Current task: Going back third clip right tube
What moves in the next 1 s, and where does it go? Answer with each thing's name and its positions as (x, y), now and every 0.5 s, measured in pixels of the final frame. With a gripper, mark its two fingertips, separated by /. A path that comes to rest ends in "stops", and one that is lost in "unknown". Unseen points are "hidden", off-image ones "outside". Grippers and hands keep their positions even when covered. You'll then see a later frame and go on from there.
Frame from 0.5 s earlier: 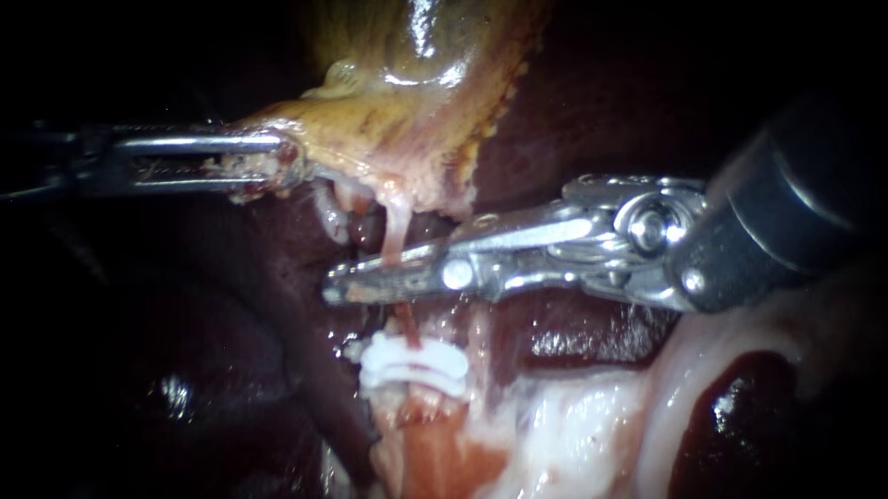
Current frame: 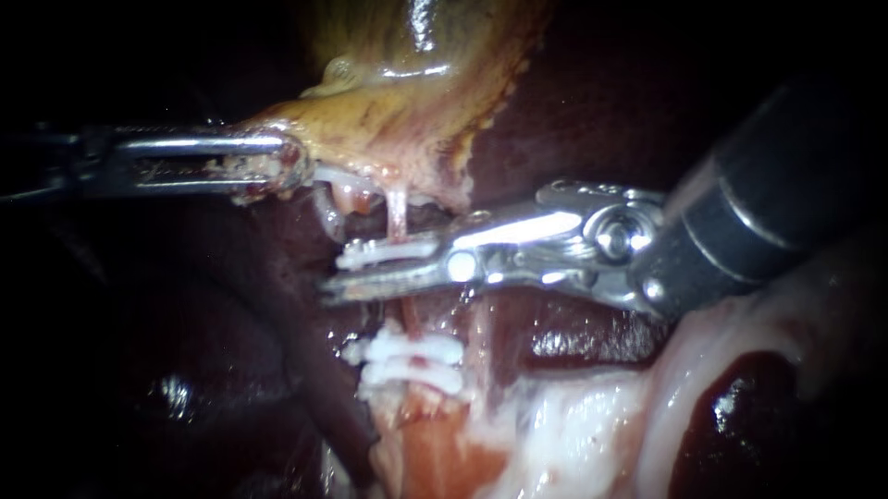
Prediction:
white surgical clip: (388, 254) (402, 236) (405, 234)
right gripper: (343, 247)/(325, 292) (368, 218)/(358, 266) (475, 223)/(471, 305)

